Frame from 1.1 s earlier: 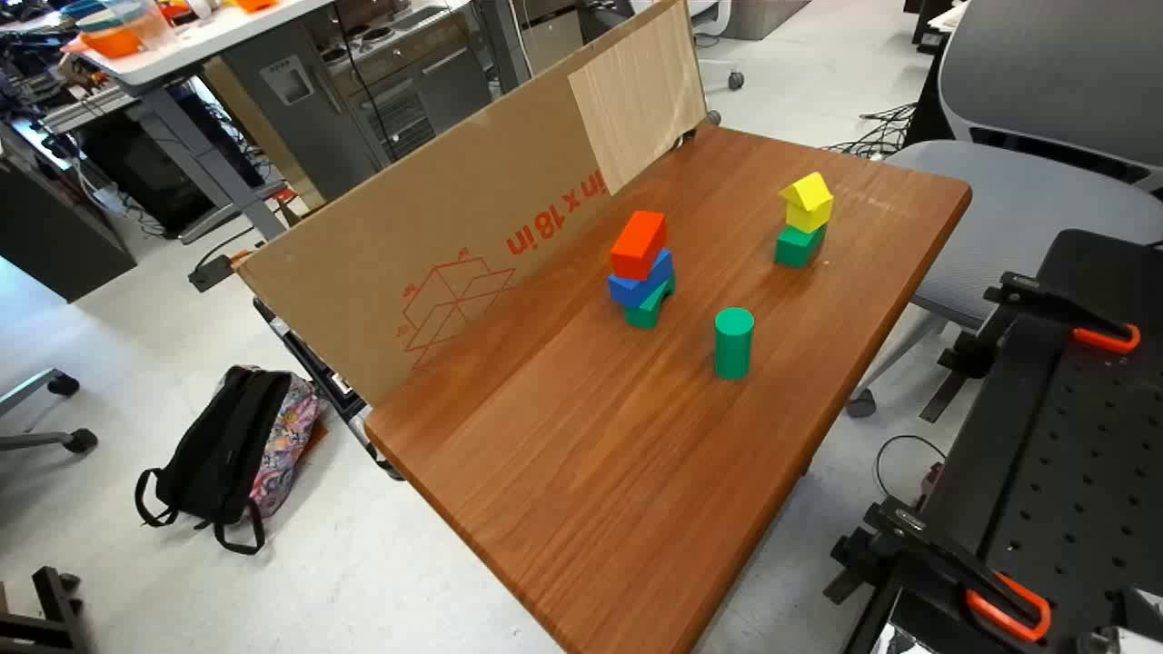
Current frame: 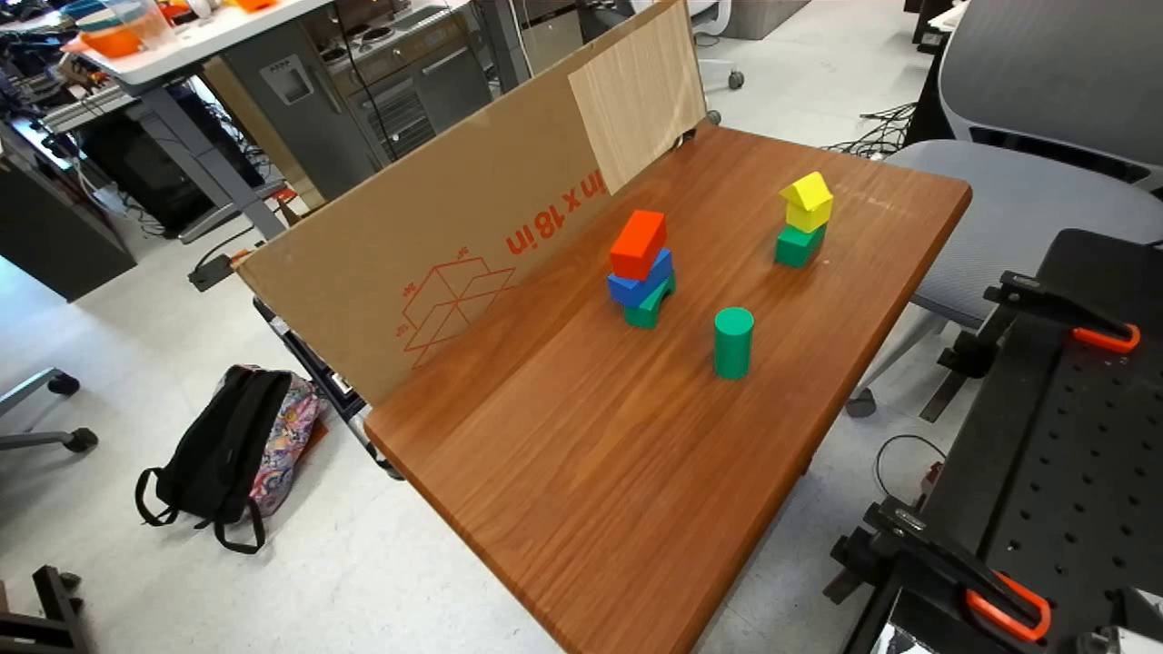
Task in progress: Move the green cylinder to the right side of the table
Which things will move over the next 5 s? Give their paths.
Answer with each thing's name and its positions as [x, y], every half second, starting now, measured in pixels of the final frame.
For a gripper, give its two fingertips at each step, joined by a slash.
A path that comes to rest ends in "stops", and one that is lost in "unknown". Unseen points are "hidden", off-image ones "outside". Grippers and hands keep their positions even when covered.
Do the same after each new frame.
gripper: outside outside outside outside [1122, 231]/[1026, 342] [928, 302]/[850, 389] [835, 323]/[764, 402] [794, 323]/[725, 397] [773, 311]/[705, 382] [755, 327]/[714, 370] [746, 333]/[722, 359]

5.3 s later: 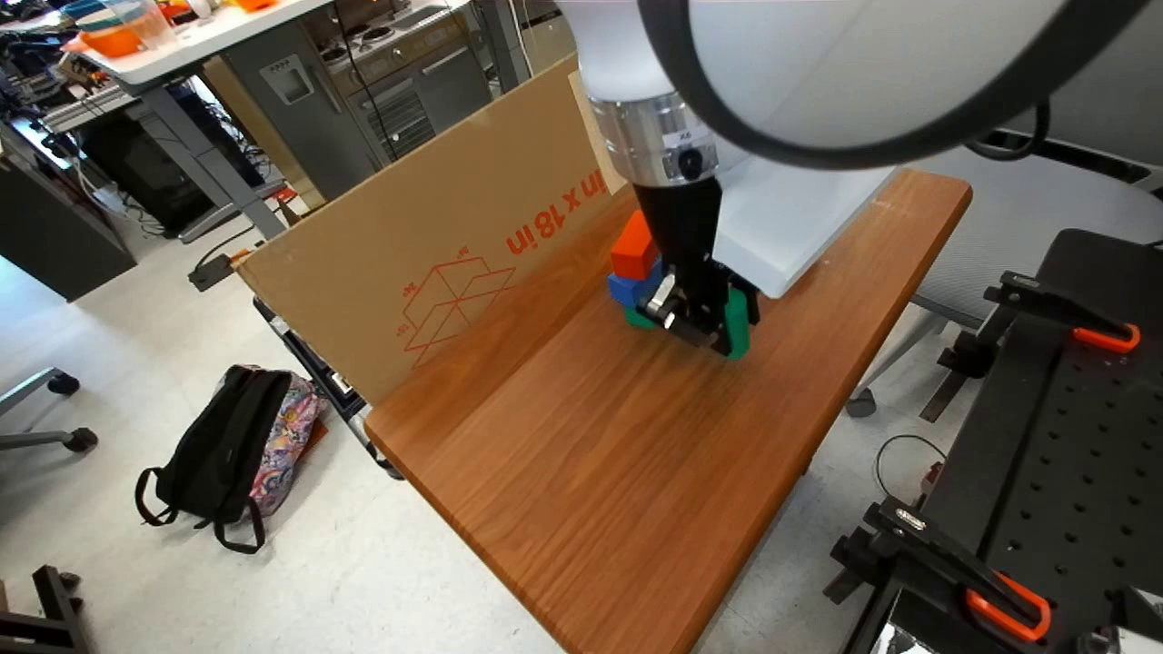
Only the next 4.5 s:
green cylinder: [730, 323] [732, 240] [733, 170] [726, 192] [720, 214] [714, 220] stops
gripper: [743, 321]/[719, 346] [752, 244]/[724, 264] [751, 169]/[720, 183] [759, 190]/[727, 198] [741, 229]/[709, 232] [728, 227]/[698, 228] [733, 231]/[693, 232] [743, 191]/[653, 202] [828, 176]/[721, 224] [951, 224]/[862, 323]

